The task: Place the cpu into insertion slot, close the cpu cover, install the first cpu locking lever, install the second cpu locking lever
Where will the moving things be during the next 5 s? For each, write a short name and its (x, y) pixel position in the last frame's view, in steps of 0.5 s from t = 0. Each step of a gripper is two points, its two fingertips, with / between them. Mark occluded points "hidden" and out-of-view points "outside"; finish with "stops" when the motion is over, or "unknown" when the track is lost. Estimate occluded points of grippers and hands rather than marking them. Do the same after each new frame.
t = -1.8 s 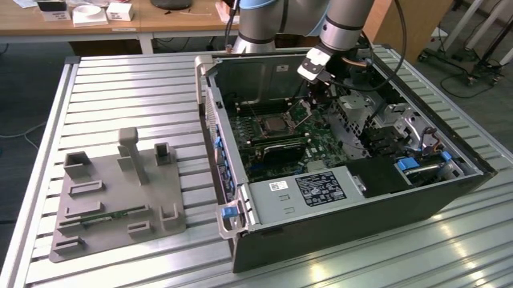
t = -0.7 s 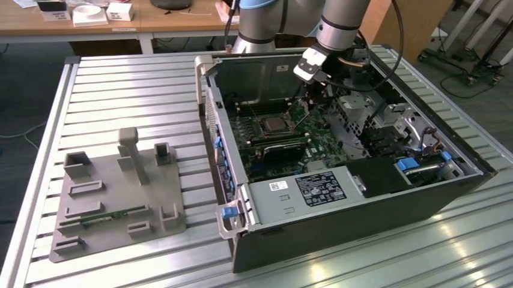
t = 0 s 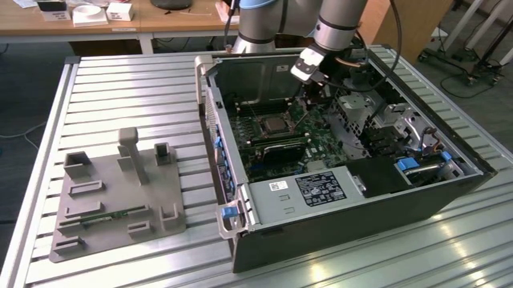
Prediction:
gripper: (308, 109)/(308, 109) (308, 109)/(308, 109) (307, 109)/(307, 109) (306, 109)/(306, 109) (304, 109)/(304, 109) (302, 110)/(302, 109) (301, 110)/(301, 110) (300, 110)/(300, 110) (298, 110)/(298, 110) stops

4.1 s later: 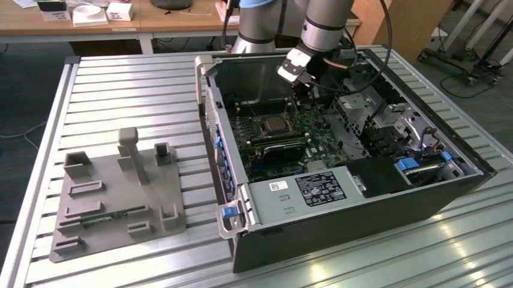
metal CPU locking lever: (290, 112) (289, 112) (289, 112) (288, 112) (287, 112) (286, 112) (285, 112) (284, 113) (282, 113) (279, 115) (278, 116)
gripper: (298, 110)/(298, 110) (296, 110)/(296, 110) (295, 110)/(295, 110) (295, 110)/(295, 110) (295, 110)/(295, 110) (294, 110)/(294, 110) (292, 111)/(292, 111) (290, 111)/(290, 111) (286, 112)/(286, 112) (280, 114)/(280, 114) (276, 116)/(276, 116)

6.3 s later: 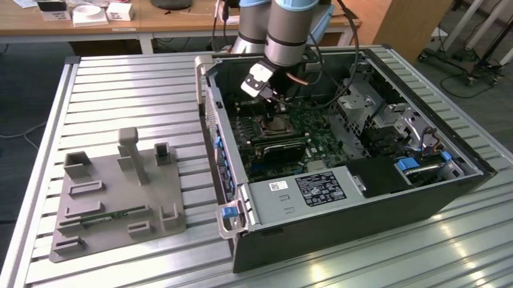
gripper: (269, 122)/(269, 122) (268, 123)/(268, 123) (268, 124)/(268, 124) (268, 124)/(268, 124) (268, 123)/(268, 123) (268, 122)/(268, 121) (273, 121)/(273, 121) (278, 120)/(278, 120) stops

